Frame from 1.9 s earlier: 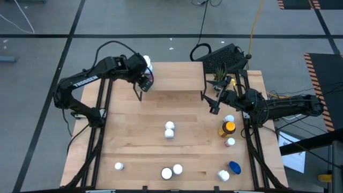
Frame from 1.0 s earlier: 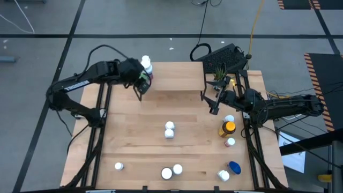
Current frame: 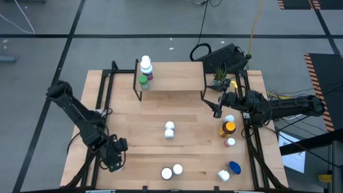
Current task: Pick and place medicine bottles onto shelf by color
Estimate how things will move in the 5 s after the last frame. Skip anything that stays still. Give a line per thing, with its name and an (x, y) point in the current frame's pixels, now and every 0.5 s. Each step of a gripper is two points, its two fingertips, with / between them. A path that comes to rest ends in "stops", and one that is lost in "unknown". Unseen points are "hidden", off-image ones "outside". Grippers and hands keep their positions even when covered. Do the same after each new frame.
small white pill bottle: (119, 166) hidden (119, 166) hidden hidden hidden hidden (160, 139) (168, 132) (173, 129) (173, 129)
robot's left gripper: (121, 154)/(122, 161) (119, 162)/(122, 167) (125, 148)/(128, 154) (125, 148)/(128, 153) (114, 153)/(118, 158) (115, 155)/(117, 159) (134, 141)/(136, 145) (160, 136)/(161, 142) (172, 129)/(173, 134) (173, 127)/(174, 133) (173, 127)/(174, 132)
robot's right gripper: (202, 99)/(206, 86) (202, 98)/(206, 85) (203, 97)/(207, 85) (203, 96)/(208, 84) (203, 96)/(208, 84) (204, 97)/(208, 84) (195, 106)/(197, 93) (185, 128)/(183, 116) (180, 137)/(180, 129) (178, 133)/(179, 126) (178, 134)/(178, 128)

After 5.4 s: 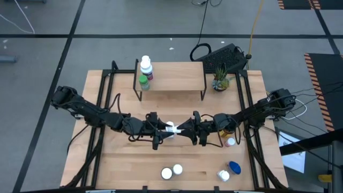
small white pill bottle: (173, 129) (174, 125) (178, 117) (180, 112) (180, 113) (181, 117) (182, 120) (182, 123) (182, 125) (182, 127) (180, 118)
robot's left gripper: (174, 127)/(174, 133) (173, 124)/(174, 131) (169, 111)/(172, 119) (175, 107)/(179, 117) (178, 110)/(180, 117) (177, 110)/(179, 116) (180, 116)/(181, 122) (182, 127)/(180, 133) (182, 127)/(180, 133) (182, 125)/(181, 131) (181, 119)/(181, 129)
robot's right gripper: (176, 133)/(177, 128) (177, 129)/(177, 124) (183, 113)/(183, 107) (184, 112)/(184, 107) (182, 114)/(182, 110) (181, 114)/(181, 108) (183, 121)/(180, 111) (186, 131)/(181, 122) (185, 133)/(182, 126) (185, 131)/(182, 126) (182, 123)/(180, 117)

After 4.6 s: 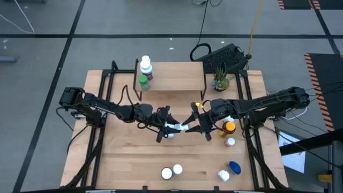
small white pill bottle: (182, 127) (180, 116) (182, 77) (171, 66) (169, 69) (167, 78) (166, 92) (164, 93) (165, 97) (171, 101) (178, 104)
robot's left gripper: (182, 125)/(181, 131) (180, 117)/(179, 128) (152, 91)/(158, 100) (138, 80)/(145, 86) (137, 77)/(143, 82) (151, 85)/(155, 92) (162, 87)/(167, 98) (164, 91)/(167, 96) (165, 95)/(167, 101) (177, 101)/(178, 107) (180, 102)/(181, 108)
robot's right gripper: (184, 131)/(182, 125) (181, 118)/(180, 112) (181, 80)/(182, 74) (171, 67)/(172, 62) (166, 72)/(167, 67) (166, 80)/(166, 76) (166, 94)/(165, 90) (165, 96)/(164, 91) (174, 101)/(170, 90) (182, 107)/(179, 95) (180, 106)/(178, 95)

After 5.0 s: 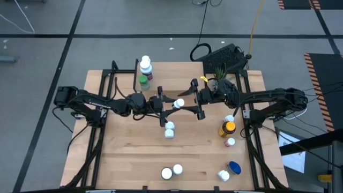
small white pill bottle: (178, 104) (177, 100) (171, 76) (164, 62) (162, 63) stops
robot's left gripper: (180, 102)/(181, 108) (180, 99)/(181, 107) (158, 83)/(165, 97) (136, 75)/(145, 84) (137, 73)/(145, 81) (140, 73)/(148, 81) stops
robot's right gripper: (180, 106)/(178, 95) (179, 104)/(178, 98) (172, 76)/(172, 70) (161, 59)/(162, 55) (161, 62)/(162, 58) (161, 63)/(163, 57) (171, 94)/(170, 87) (176, 139)/(172, 129) (171, 133)/(169, 123) (172, 129)/(170, 120) (169, 126)/(167, 119)

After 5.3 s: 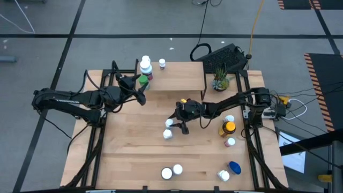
square white bottle with blue label: (169, 124) (163, 99) (160, 80) (162, 70) stops
square white bottle with blue label: (168, 135) (168, 135) (168, 135) (168, 135) (168, 135) (168, 135) (167, 136) (165, 132) (165, 131) (167, 136) (166, 121)
robot's right gripper: (169, 125)/(168, 119) (164, 115)/(163, 109) (160, 74)/(160, 68) (161, 69)/(162, 63) (163, 71)/(165, 63) (166, 120)/(164, 111) (165, 138)/(162, 128) (164, 132)/(161, 122) (163, 136)/(161, 126) (164, 136)/(162, 129) (165, 136)/(163, 130)

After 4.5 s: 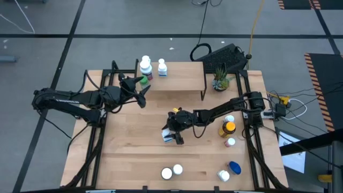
square white bottle with blue label: (167, 136) (166, 121) (164, 107) (164, 95) (164, 84) (163, 79) stops
dark bottle with white cap: (167, 173) (167, 173) (167, 173) (167, 173) (167, 173) (167, 173) (167, 173) (167, 173) (167, 171) (167, 163) (168, 155)
robot's left gripper: (144, 77)/(151, 85) (144, 77)/(151, 85) (144, 77)/(151, 84) (144, 77)/(150, 85) (144, 77)/(150, 85) (144, 77)/(150, 86) (141, 86)/(147, 94) (149, 115)/(152, 124) (148, 133)/(150, 143) (146, 136)/(147, 147) (147, 132)/(148, 143)
robot's right gripper: (164, 136)/(162, 129) (165, 136)/(163, 130) (158, 90)/(158, 83) (158, 79)/(159, 73) (159, 79)/(161, 71) (168, 104)/(167, 94) (171, 137)/(168, 127) (167, 174)/(162, 163) (163, 181)/(161, 166) (166, 181)/(165, 166) (164, 176)/(163, 166)

